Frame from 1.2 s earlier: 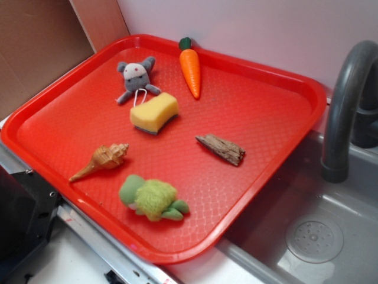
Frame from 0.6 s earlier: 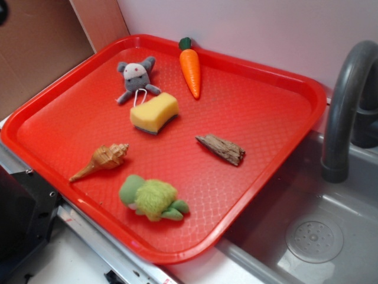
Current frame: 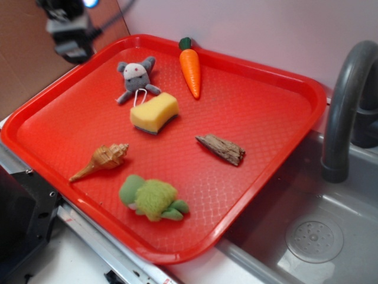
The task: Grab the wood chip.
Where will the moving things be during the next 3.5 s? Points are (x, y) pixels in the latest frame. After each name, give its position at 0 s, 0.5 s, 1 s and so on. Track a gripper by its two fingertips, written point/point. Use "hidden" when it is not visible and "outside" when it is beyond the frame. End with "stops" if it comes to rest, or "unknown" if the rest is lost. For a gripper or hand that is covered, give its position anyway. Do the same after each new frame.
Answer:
brown wood chip: (222, 149) (222, 149) (222, 149) (222, 149) (222, 149) (208, 120) (184, 73) (126, 28)
robot's right gripper: (101, 6)/(96, 47) (187, 49)/(166, 91) (222, 91)/(199, 130) (226, 121)/(200, 158) (231, 133)/(208, 165) (221, 136)/(209, 155) (184, 77)/(183, 96) (105, 27)/(119, 40)

